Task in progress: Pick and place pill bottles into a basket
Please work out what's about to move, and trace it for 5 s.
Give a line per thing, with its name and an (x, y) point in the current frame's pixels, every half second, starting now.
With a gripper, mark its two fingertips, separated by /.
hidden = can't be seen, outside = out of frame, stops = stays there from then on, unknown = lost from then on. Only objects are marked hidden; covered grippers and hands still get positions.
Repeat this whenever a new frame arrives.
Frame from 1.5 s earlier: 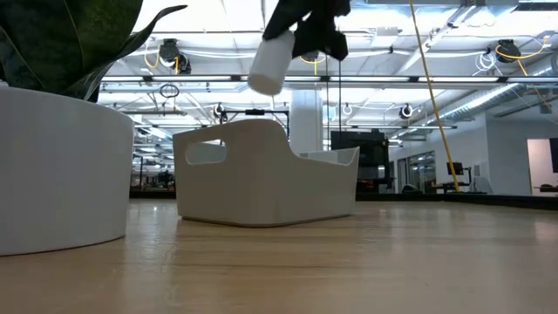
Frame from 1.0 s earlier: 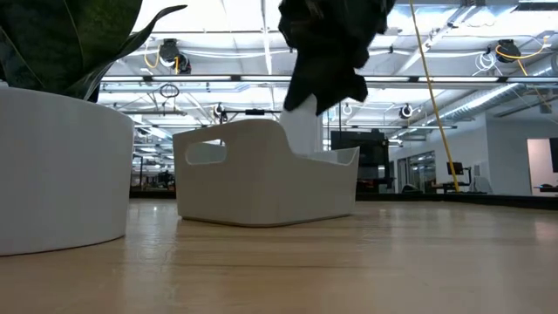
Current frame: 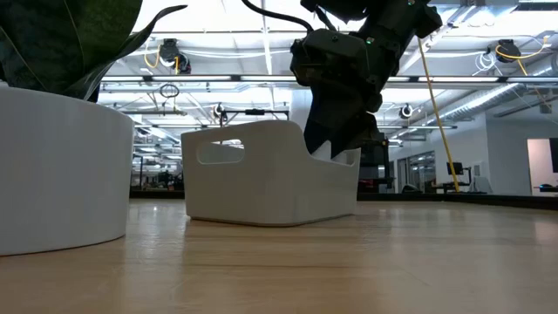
robot's left gripper: (121, 57)/(119, 55) (121, 57)/(119, 55) (121, 56)/(119, 54) (121, 56)/(119, 54) (121, 56)/(119, 54) (121, 56)/(119, 54) (121, 56)/(119, 54) (121, 56)/(119, 54) (117, 3)/outside outside (111, 4)/(110, 1)
robot's right gripper: (309, 150)/(319, 160) (300, 131)/(310, 145) (303, 64)/(304, 69) (354, 56)/(354, 56) (414, 60)/(414, 60) (442, 70)/(442, 70) (450, 85)/(450, 85) (445, 95)/(445, 95) (445, 95)/(445, 95) (441, 77)/(441, 77) (439, 53)/(439, 53)

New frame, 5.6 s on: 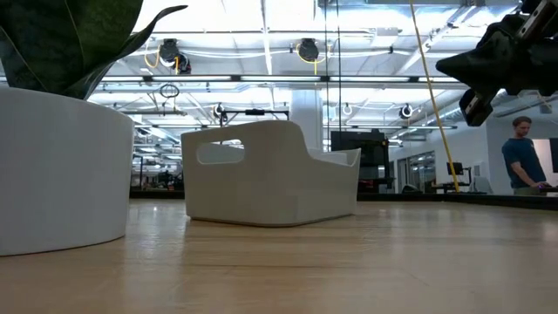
white pill bottle: hidden hidden hidden hidden hidden hidden hidden hidden hidden (197, 133) (221, 59)
robot's left gripper: outside (192, 15)/(192, 15) (201, 79)/(202, 79) (202, 122)/(210, 119) (204, 141)/(218, 137) (202, 155)/(215, 152) (202, 171)/(215, 169) (204, 171)/(214, 169) (200, 169)/(207, 167) (190, 131)/(196, 127) (220, 43)/(225, 27)

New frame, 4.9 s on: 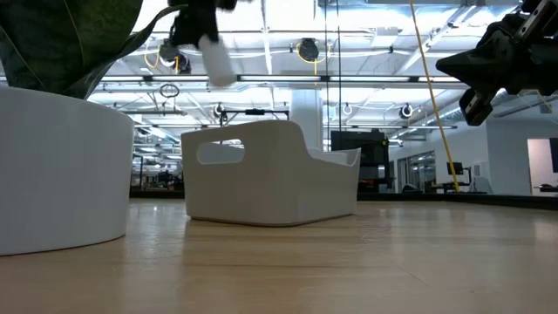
white pill bottle: (215, 58) (244, 63) (273, 67) (270, 137) hidden hidden hidden hidden hidden hidden hidden
robot's left gripper: (212, 61)/(217, 49) (243, 13)/outside (270, 61)/(284, 44) (274, 127)/(291, 119) (275, 148)/(289, 144) (289, 146)/(303, 140) (285, 148)/(302, 140) (264, 151)/(284, 138) (251, 102)/(259, 88) (249, 103)/(250, 102) (241, 122)/(255, 115)

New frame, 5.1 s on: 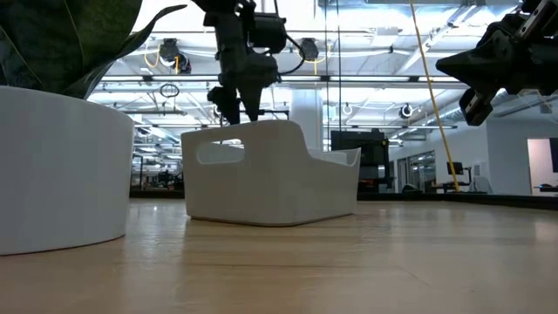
white pill bottle: hidden hidden hidden hidden hidden (225, 134) (238, 78) (254, 48) (242, 140) (246, 164) hidden
robot's left gripper: (239, 126)/(255, 118) (228, 155)/(244, 151) (232, 168)/(249, 163) (236, 167)/(249, 163) (237, 166)/(247, 163) (225, 126)/(232, 120) (213, 40)/(220, 21) (250, 39)/(259, 16) (249, 122)/(257, 111) (255, 148)/(263, 142) (261, 156)/(270, 151)

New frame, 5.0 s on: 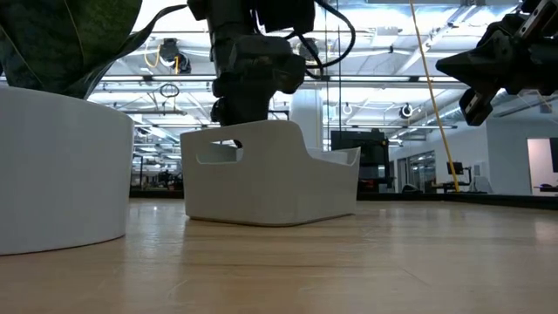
robot's left gripper: (261, 156)/(270, 151) (260, 155)/(274, 144) (257, 106)/(263, 93) (261, 25)/(261, 25) (179, 55)/(179, 55) (132, 75)/(127, 68) (111, 49)/(103, 42) (124, 64)/(116, 59) (132, 66)/(126, 62) stops

